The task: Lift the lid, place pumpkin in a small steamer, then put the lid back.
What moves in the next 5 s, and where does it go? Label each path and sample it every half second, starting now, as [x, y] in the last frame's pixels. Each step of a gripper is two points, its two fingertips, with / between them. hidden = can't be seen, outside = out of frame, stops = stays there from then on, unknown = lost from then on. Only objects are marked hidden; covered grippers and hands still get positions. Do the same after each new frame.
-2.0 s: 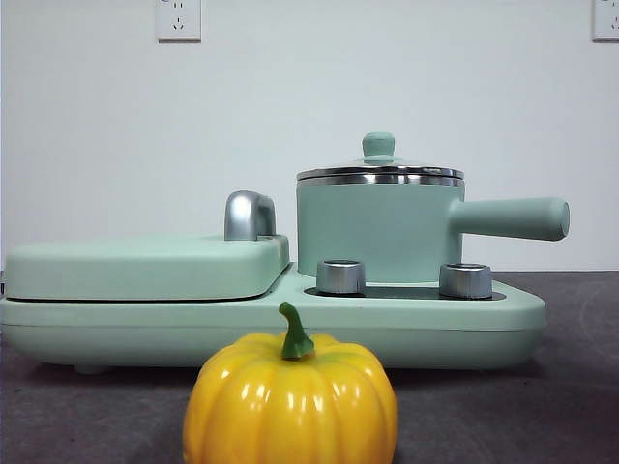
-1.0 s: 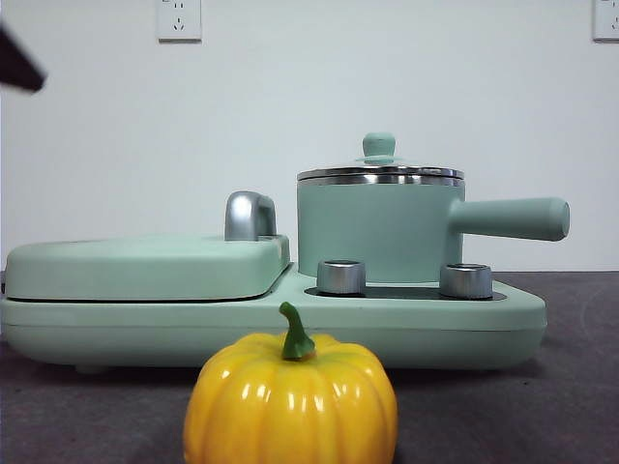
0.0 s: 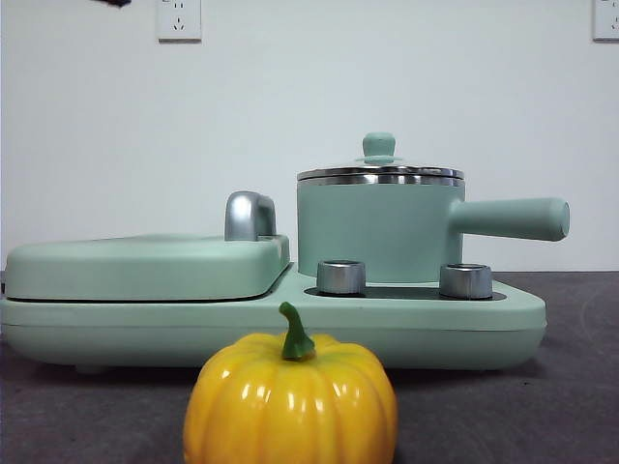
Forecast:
glass lid with green knob: [380, 166] [380, 166] [380, 166] [380, 166] [380, 166] [380, 166] [380, 166] [380, 166] [382, 165] [375, 159] [345, 149]
left gripper: [121, 5]/[129, 1] [108, 36]/[117, 31] [166, 37]/[174, 33] [228, 82]/[283, 31] [291, 121]/[356, 91] [332, 152]/[396, 134] [357, 154]/[407, 143] [361, 158]/[399, 156] [366, 155]/[397, 154] [359, 147]/[391, 146] [330, 132]/[362, 133]

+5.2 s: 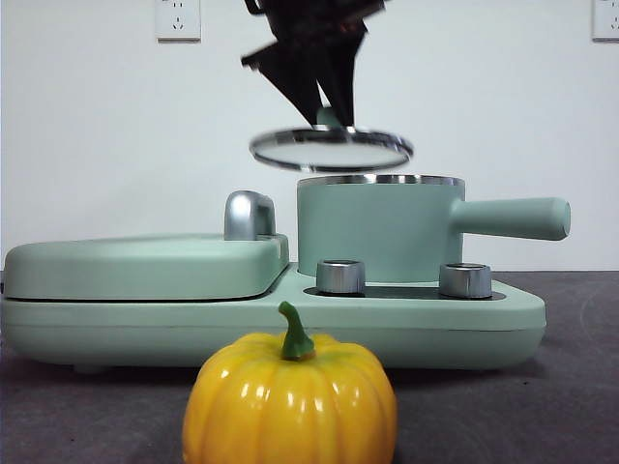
glass lid with green knob: [332, 145] [243, 72] [172, 77] [155, 80] stops
yellow pumpkin: [290, 404] [290, 404] [290, 404] [289, 405] [283, 409] [273, 301] [323, 145] [375, 180] hidden hidden hidden
left gripper: [316, 126]/[349, 127] [227, 48]/[260, 50] [157, 57]/[190, 60] [141, 60]/[172, 62] stops
right gripper: outside [548, 113]/[613, 185] [243, 206]/[387, 262] [199, 381]/[371, 365] [172, 454]/[359, 390] [180, 326]/[352, 293] [263, 146]/[381, 151] [334, 173]/[411, 179] [340, 226]/[414, 227] [337, 245]/[417, 244] [329, 188]/[410, 193]

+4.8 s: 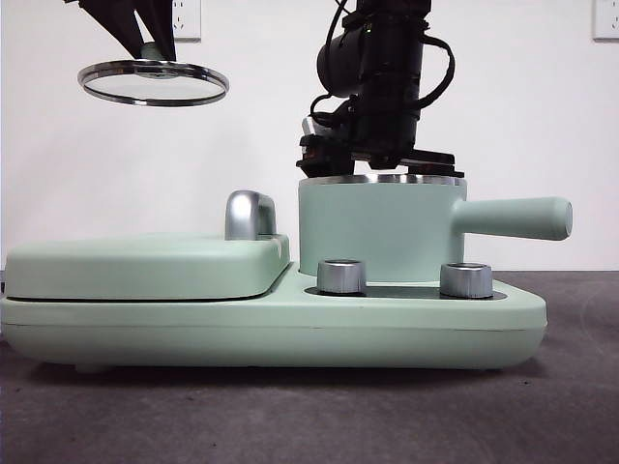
glass lid with green knob: [153, 80] [153, 80] [190, 74] [287, 68] [342, 95] [373, 116] [378, 129] [380, 148] [381, 162] stops
left gripper: [139, 59]/[171, 62] [140, 59]/[172, 62] [173, 52]/[206, 54] [265, 41]/[301, 40] [320, 72]/[357, 69] [354, 99]/[388, 96] [359, 113]/[392, 109] [362, 134]/[395, 131] [365, 150]/[397, 148] [362, 159]/[401, 155] [333, 166]/[396, 152]
right gripper: [333, 243]/[421, 243] [327, 120]/[400, 133] [469, 8]/[552, 44] outside outside outside outside outside outside outside outside

